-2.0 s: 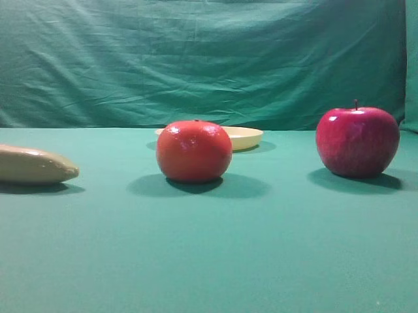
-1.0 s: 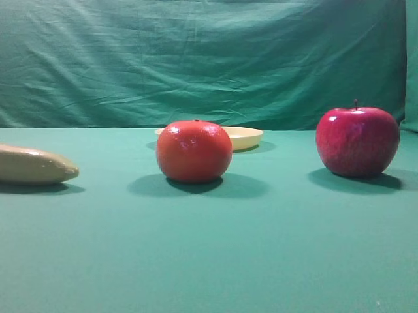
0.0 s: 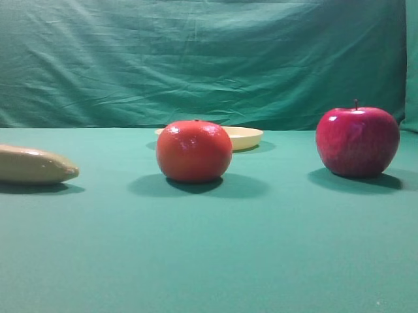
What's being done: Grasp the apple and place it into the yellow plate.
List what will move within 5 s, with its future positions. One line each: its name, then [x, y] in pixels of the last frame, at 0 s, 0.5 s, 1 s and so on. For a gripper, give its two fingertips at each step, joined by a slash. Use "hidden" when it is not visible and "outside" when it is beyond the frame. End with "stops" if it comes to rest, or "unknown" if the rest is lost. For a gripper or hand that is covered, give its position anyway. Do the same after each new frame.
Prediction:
red apple: [357, 142] [357, 142] [357, 142] [357, 142] [357, 142] [357, 142] [357, 142] [357, 142] [357, 142] [357, 139] [312, 69]
black robot gripper: outside outside outside outside outside outside [380, 66]/[417, 67] [345, 73]/[405, 74] [328, 122]/[392, 118] [328, 144]/[388, 131] [286, 74]/[338, 65]

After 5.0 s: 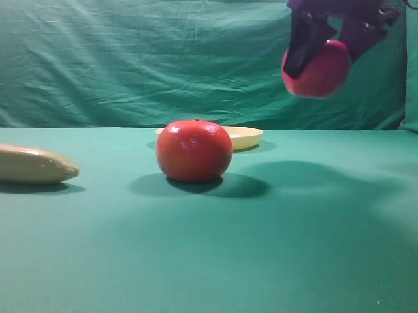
red apple: [317, 68] [256, 73] [215, 110] [215, 113] [214, 117] [214, 121] stops
black robot gripper: [291, 74]/[344, 65] [235, 77]/[278, 71] [195, 114]/[234, 107] [205, 84]/[236, 79] [214, 54]/[238, 51] [223, 23]/[240, 23] outside outside outside outside outside

